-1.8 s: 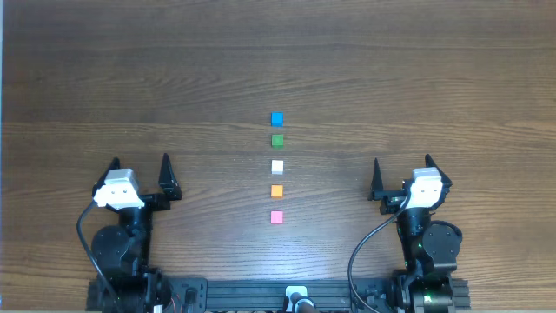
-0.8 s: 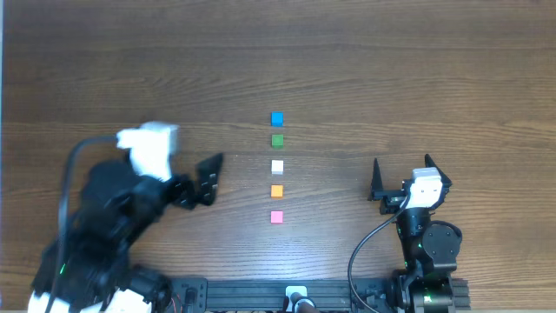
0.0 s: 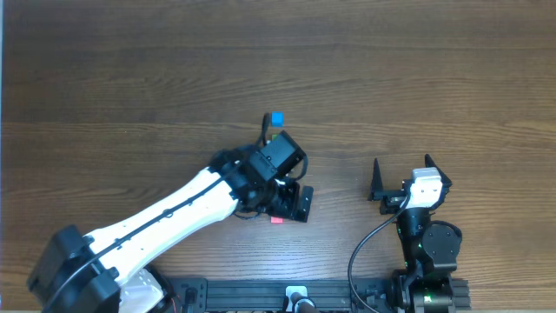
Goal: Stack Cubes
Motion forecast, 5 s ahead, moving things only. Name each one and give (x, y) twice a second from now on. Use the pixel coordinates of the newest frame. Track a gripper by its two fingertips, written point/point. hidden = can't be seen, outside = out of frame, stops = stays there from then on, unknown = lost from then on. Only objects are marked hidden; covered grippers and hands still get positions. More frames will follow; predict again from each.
pink cube: (277, 217) hidden hidden hidden hidden hidden hidden hidden hidden (278, 160) (278, 161)
robot's left gripper: (267, 205)/(308, 211) (260, 226)/(301, 225) (257, 218)/(297, 219) (258, 218)/(294, 219) (263, 218)/(291, 218) (270, 218)/(284, 218) (273, 218)/(281, 218) (272, 194)/(281, 195) (266, 156)/(275, 156) (272, 161)/(280, 161) (275, 164)/(284, 164)

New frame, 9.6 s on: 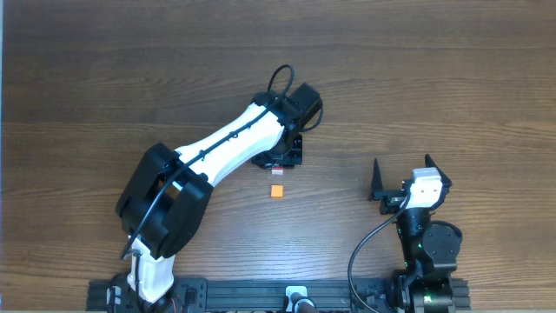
robot's left gripper: (273, 164)/(283, 165) (270, 165)/(286, 165) (256, 171)/(291, 172) (263, 191)/(301, 193) (264, 200)/(300, 200) (264, 198)/(296, 198) (267, 197)/(292, 199) (268, 200)/(288, 201) (269, 198)/(282, 198) (271, 196)/(279, 197) (272, 191)/(281, 192)

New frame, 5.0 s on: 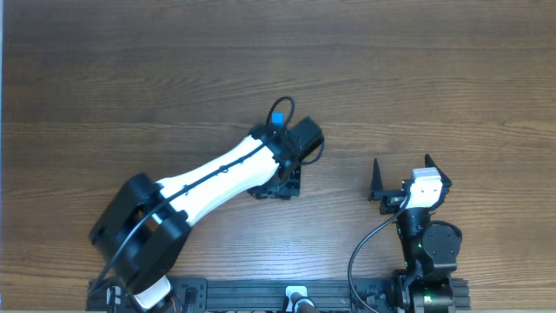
robot's left gripper: (272, 191)/(281, 192) (272, 160)/(281, 160) (273, 161)/(281, 161) stops

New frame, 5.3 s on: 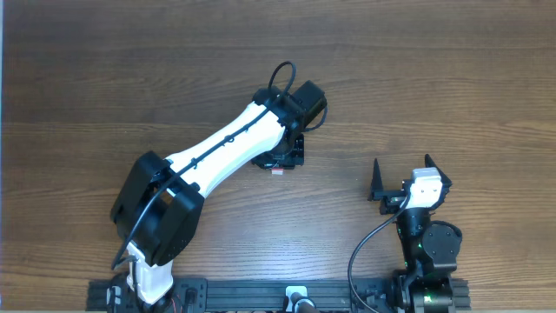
robot's left gripper: (274, 165)/(282, 165) (274, 165)/(282, 165) (272, 165)/(284, 165) (259, 163)/(299, 164) (230, 131)/(272, 127) (103, 92)/(153, 73) (64, 111)/(115, 85) (82, 165)/(126, 141) (116, 163)/(161, 155) (146, 166)/(187, 165) (130, 173)/(170, 162)

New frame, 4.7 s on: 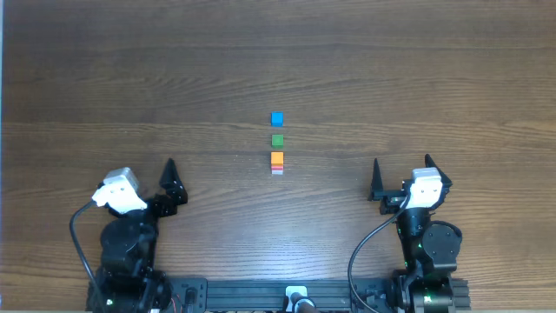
robot's left gripper: (130, 171)/(170, 161) (150, 164)/(193, 167) (166, 163)/(208, 176) (166, 162)/(208, 176) (146, 151)/(192, 163) (150, 154)/(195, 166) stops
robot's right gripper: (377, 160)/(424, 155) (377, 160)/(424, 155) (377, 160)/(424, 155) (377, 160)/(424, 155) (377, 160)/(424, 155) (377, 160)/(424, 155) (377, 160)/(424, 155) (366, 159)/(414, 147) (352, 129)/(406, 102) (290, 88)/(334, 71) (261, 125)/(300, 116)

